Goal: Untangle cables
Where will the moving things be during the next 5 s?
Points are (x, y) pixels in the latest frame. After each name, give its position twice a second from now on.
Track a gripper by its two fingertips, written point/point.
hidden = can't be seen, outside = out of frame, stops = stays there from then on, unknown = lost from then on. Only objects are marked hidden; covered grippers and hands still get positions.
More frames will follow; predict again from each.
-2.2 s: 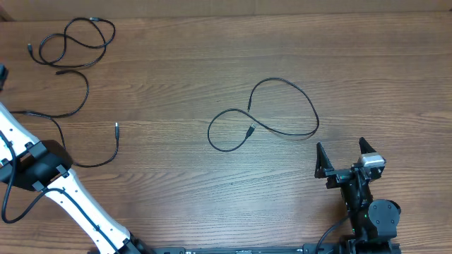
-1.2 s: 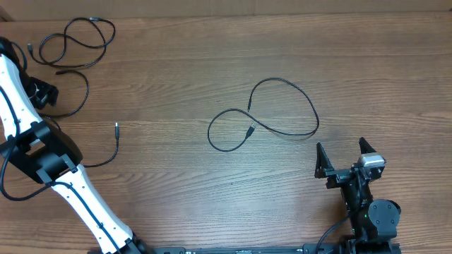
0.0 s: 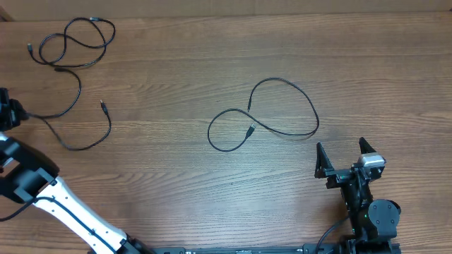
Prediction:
black cable: (64, 113) (54, 115) (54, 115) (54, 115) (54, 119) (65, 133) (72, 143) (72, 143) (72, 143) (72, 143) (68, 132)
robot's left gripper: (28, 116)/(28, 115) (22, 126)/(27, 114) (37, 94)/(46, 82) (65, 92)/(80, 78) (81, 90)/(82, 89) (84, 109)/(84, 109) (62, 113)/(86, 92) (78, 108)/(99, 83) (20, 112)/(45, 78) (44, 167)/(57, 133) (54, 171)/(57, 154)

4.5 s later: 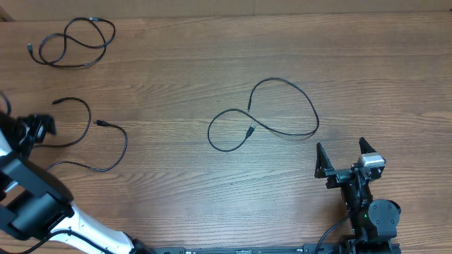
black cable: (72, 143) (68, 132) (61, 120) (47, 114) (47, 117) (47, 116) (47, 115) (48, 108) (50, 103) (53, 97) (54, 95)
robot's left gripper: (44, 167)/(57, 133) (54, 171)/(57, 154) (38, 127)/(38, 127) (11, 116)/(18, 93) (24, 147)/(38, 119) (16, 159)/(36, 132) (37, 149)/(44, 139) (50, 123)/(50, 123) (55, 115)/(54, 104) (44, 110)/(46, 86) (55, 75)/(73, 61)

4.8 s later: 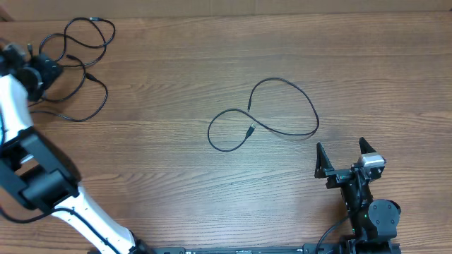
black cable: (54, 95) (54, 95) (54, 95) (54, 99) (54, 105) stops
robot's left gripper: (41, 88)/(55, 68) (73, 71)/(75, 70) (73, 84)/(73, 84) (75, 97)/(75, 97) (69, 117)/(69, 117) (63, 102)/(63, 102) (139, 60)/(151, 52) (232, 79)/(252, 91) (259, 106)/(273, 121) (262, 119)/(275, 134) (280, 124)/(291, 143)

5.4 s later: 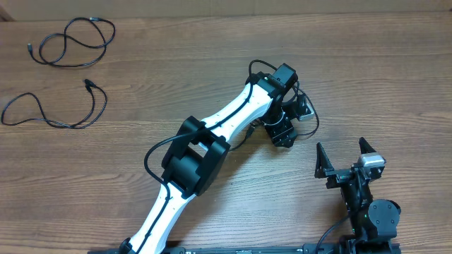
thin black USB cable: (263, 116) (256, 117) (234, 113) (181, 125) (113, 148) (58, 169) (57, 180) (56, 191) (56, 200) (62, 204) (65, 204)
robot's left gripper: (282, 131)/(291, 147) (281, 134)/(281, 134) (256, 72)/(256, 72) (224, 63)/(224, 63) (130, 63)/(131, 63) (50, 127)/(51, 127) (16, 140)/(16, 140) outside outside (10, 194)/(10, 194) (19, 195)/(19, 194)

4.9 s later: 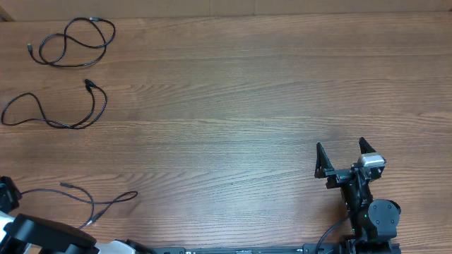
thin black USB cable: (69, 206) (56, 196) (61, 183) (61, 183) (61, 183) (61, 183) (61, 183) (61, 183) (61, 182) (61, 178) (61, 176)
robot's left gripper: (20, 196)/(20, 196) outside outside outside (26, 222)/(17, 189) (51, 220)/(46, 187) (55, 223)/(51, 191) (49, 241)/(44, 209) (52, 233)/(50, 222) (56, 211)/(55, 207) (62, 204)/(60, 195)

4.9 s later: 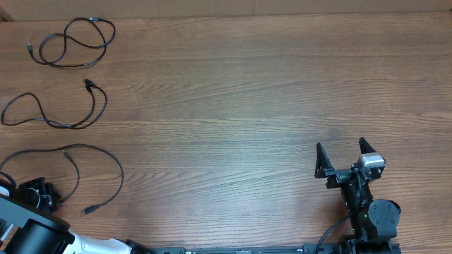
robot's left gripper: (61, 203)/(60, 196) (50, 202)/(46, 167) (64, 182)/(66, 146) (89, 165)/(113, 138) (109, 174)/(135, 154) (112, 191)/(109, 162) (119, 196)/(103, 179) (116, 201)/(102, 184) (115, 201)/(103, 185) (110, 197)/(108, 192) (99, 186)/(99, 186)

